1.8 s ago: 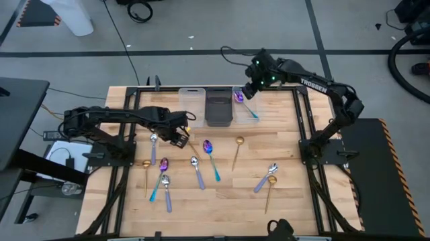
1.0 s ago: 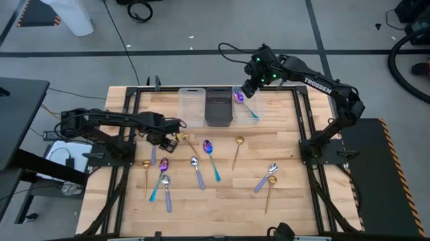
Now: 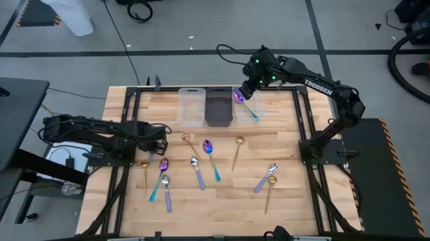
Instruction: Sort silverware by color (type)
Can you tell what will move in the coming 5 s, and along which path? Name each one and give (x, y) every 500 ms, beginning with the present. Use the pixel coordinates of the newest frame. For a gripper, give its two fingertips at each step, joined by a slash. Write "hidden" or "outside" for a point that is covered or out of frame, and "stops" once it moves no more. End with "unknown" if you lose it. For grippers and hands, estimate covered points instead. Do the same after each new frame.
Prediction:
silver spoon with lavender handle: (153, 147) (165, 143) (176, 139) (187, 118) (195, 106) (193, 105) (192, 108) (193, 112) stops
robot's left gripper: (151, 150)/(154, 151) (157, 148)/(159, 148) (175, 142)/(176, 143) (190, 118)/(191, 119) (196, 106)/(197, 106) (191, 106)/(192, 107) (191, 115)/(193, 116) (190, 116)/(194, 118) (191, 113)/(195, 115) (190, 104)/(194, 107) (178, 120)/(182, 124)
robot's right gripper: (239, 90)/(242, 87) (238, 89)/(241, 86) (237, 89)/(240, 86) (233, 90)/(236, 87) (231, 91)/(233, 87) (229, 93)/(232, 90) (228, 93)/(231, 90) (229, 93)/(231, 90) (229, 93)/(231, 90) (230, 92)/(232, 89) (230, 89)/(233, 86)

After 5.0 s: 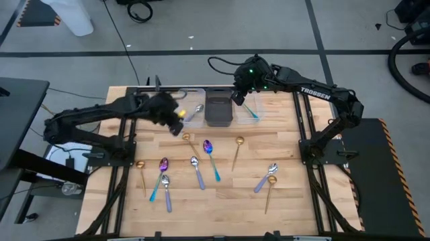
silver spoon with lavender handle: (167, 193) (167, 193) (167, 193) (167, 193) (167, 193) (167, 193) (167, 193) (167, 192) (168, 186) (170, 176) (164, 168)
robot's left gripper: (178, 120)/(182, 124) (170, 147)/(174, 150) (156, 172)/(162, 175) (161, 194)/(167, 194) (165, 197)/(170, 197) (165, 198)/(171, 198) (163, 198)/(168, 198) (165, 198)/(167, 198) (167, 191)/(169, 191) (168, 180)/(170, 181) (159, 172)/(161, 172)

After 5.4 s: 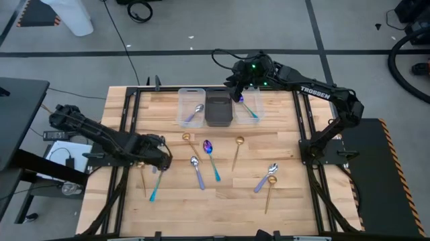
silver spoon with lavender handle: (161, 155) (173, 140) (183, 117) (185, 96) (187, 99) (189, 103) (190, 106) (189, 108) stops
robot's left gripper: (157, 159)/(159, 159) (172, 143)/(174, 144) (184, 121)/(186, 122) (186, 98)/(188, 98) (189, 88)/(191, 89) (193, 98)/(195, 99) (190, 111)/(192, 112) (189, 112)/(192, 114) (187, 108)/(191, 111) (166, 131)/(171, 133) (157, 153)/(162, 156)

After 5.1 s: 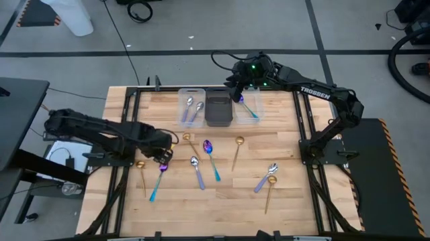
iridescent spoon with teal handle: (159, 179) (159, 179) (159, 179) (160, 178) (160, 178) (167, 165) (190, 127) (192, 92) (205, 80) (213, 73) (213, 72)
robot's left gripper: (156, 156)/(161, 159) (154, 170)/(159, 172) (155, 176)/(160, 178) (157, 177)/(162, 179) (160, 177)/(161, 177) (168, 163)/(169, 163) (192, 124)/(192, 124) (194, 91)/(194, 91) (208, 80)/(209, 80) (215, 73)/(215, 73) (215, 71)/(215, 71)
robot's right gripper: (224, 84)/(226, 80) (223, 85)/(225, 81) (223, 87)/(225, 83) (222, 88)/(224, 84) (222, 88)/(224, 84) (221, 87)/(223, 83) (222, 87)/(224, 83) (215, 95)/(218, 89) (213, 93)/(218, 86) (218, 85)/(222, 79) (219, 83)/(219, 83)

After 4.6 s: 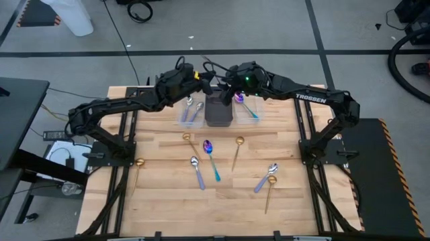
iridescent spoon with teal handle: (213, 72) (213, 72) (222, 70) (232, 85) (241, 99) (245, 104) (245, 104) (246, 106) stops
robot's left gripper: (215, 72)/(215, 72) (214, 72)/(216, 72) (211, 84)/(214, 86) (205, 95)/(209, 97) (203, 96)/(207, 98) (204, 95)/(208, 98) (204, 95)/(208, 98) (204, 95)/(208, 98) (204, 95)/(208, 98) (204, 95)/(208, 97) (193, 104)/(196, 107)
robot's right gripper: (218, 85)/(221, 80) (219, 84)/(219, 83) (229, 85)/(229, 85) (239, 102)/(239, 101) (248, 109)/(248, 109) (251, 115)/(252, 115) (251, 115)/(252, 115) (251, 115)/(253, 114) (250, 116)/(253, 114) (248, 116)/(254, 113) (243, 103)/(250, 99)

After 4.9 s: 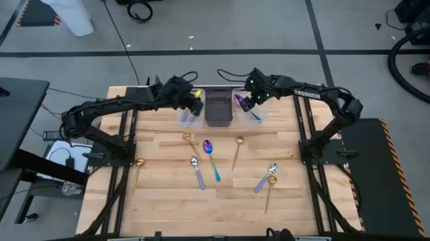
gold spoon: (137, 175) (137, 175) (137, 175) (137, 175) (137, 175) (137, 175) (138, 175) (147, 174) (156, 172) (175, 154) (188, 130)
robot's left gripper: (198, 100)/(201, 103) (174, 123)/(178, 126) (158, 150)/(161, 153) (147, 170)/(149, 173) (136, 179)/(139, 181) (133, 181)/(138, 185) (134, 180)/(137, 183) (138, 181)/(138, 181) (151, 179)/(152, 179) (174, 163)/(174, 163) (188, 137)/(188, 137)
robot's right gripper: (244, 105)/(251, 102) (238, 98)/(244, 93) (230, 94)/(236, 89) (229, 95)/(234, 89) (228, 95)/(233, 90) (227, 96)/(232, 91) (226, 98)/(231, 92) (226, 97)/(232, 92) (224, 94)/(230, 88) (222, 99)/(227, 93) (222, 99)/(226, 94)

